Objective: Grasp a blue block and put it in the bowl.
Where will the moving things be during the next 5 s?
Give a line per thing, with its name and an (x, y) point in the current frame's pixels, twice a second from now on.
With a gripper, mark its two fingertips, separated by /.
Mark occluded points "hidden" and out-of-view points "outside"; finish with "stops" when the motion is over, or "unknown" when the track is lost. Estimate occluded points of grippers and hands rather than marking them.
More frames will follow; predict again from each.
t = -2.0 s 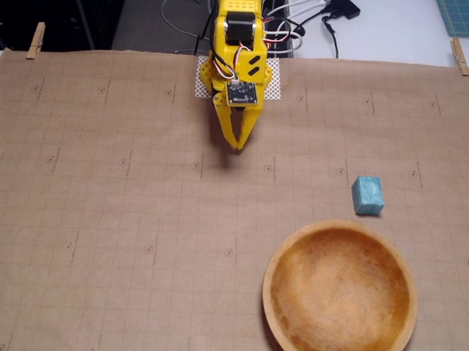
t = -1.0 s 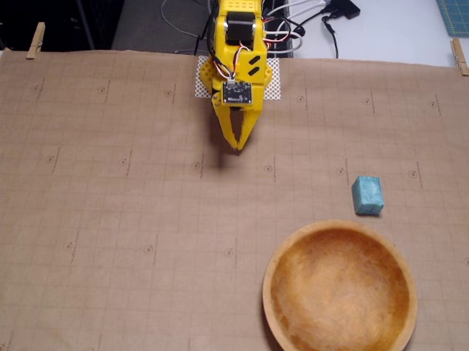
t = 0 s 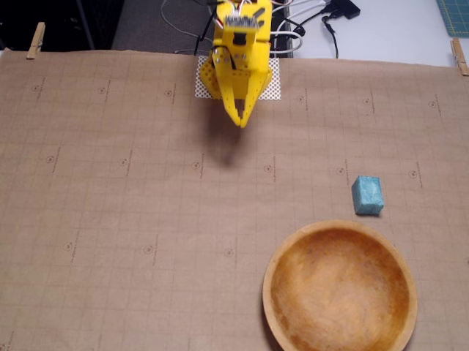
gripper: (240, 129)/(240, 129) (242, 110)/(242, 110) (225, 117)/(225, 117) (234, 121)/(234, 121) (267, 142)/(248, 144) (314, 129)/(267, 146) (342, 112)/(293, 143) (347, 108)/(297, 141) (340, 124)/(288, 150) (359, 116)/(311, 145) (380, 128)/(333, 158)

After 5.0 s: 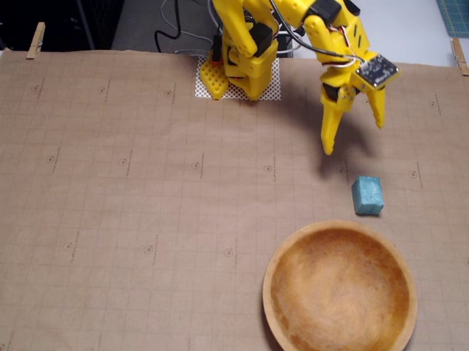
blue block: (368, 195) (368, 195) (368, 195) (368, 195) (368, 195) (368, 195) (368, 195) (368, 195) (375, 195) (380, 194) (384, 185)
gripper: (380, 128)/(333, 158) (397, 148)/(345, 173) (396, 173)/(341, 192) (387, 185)/(333, 199) (387, 190)/(334, 204) (388, 198)/(335, 210) (386, 194)/(334, 207) (385, 192)/(334, 206) (384, 194)/(356, 201) (385, 194)/(368, 199) (385, 188)/(369, 193)

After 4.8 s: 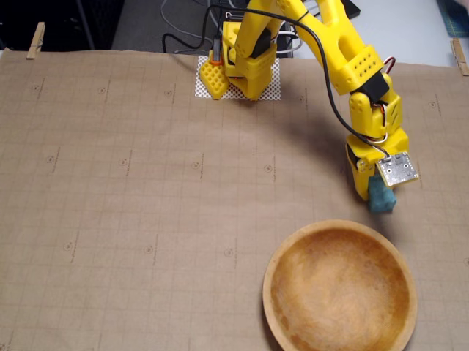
blue block: (381, 193) (388, 173) (372, 171) (356, 169) (345, 197) (344, 234) (347, 268) (347, 284) (346, 293) (348, 301) (348, 301)
gripper: (385, 194)/(370, 198) (395, 174)/(379, 180) (408, 151)/(391, 160) (366, 177)/(347, 184) (356, 203)/(336, 209) (353, 243)/(333, 247) (357, 276)/(338, 279) (357, 290)/(339, 293) (354, 292)/(319, 298) (356, 289)/(314, 297) (364, 256)/(318, 267)

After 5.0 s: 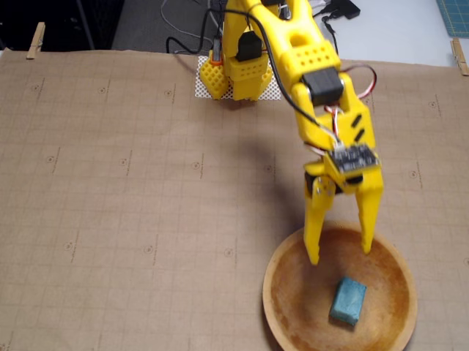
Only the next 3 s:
gripper: (364, 256)/(318, 267) (357, 201)/(295, 217) (325, 130)/(261, 147) (270, 105)/(242, 107) (252, 111)/(247, 111) (249, 137)/(244, 137) (245, 153)/(240, 153)

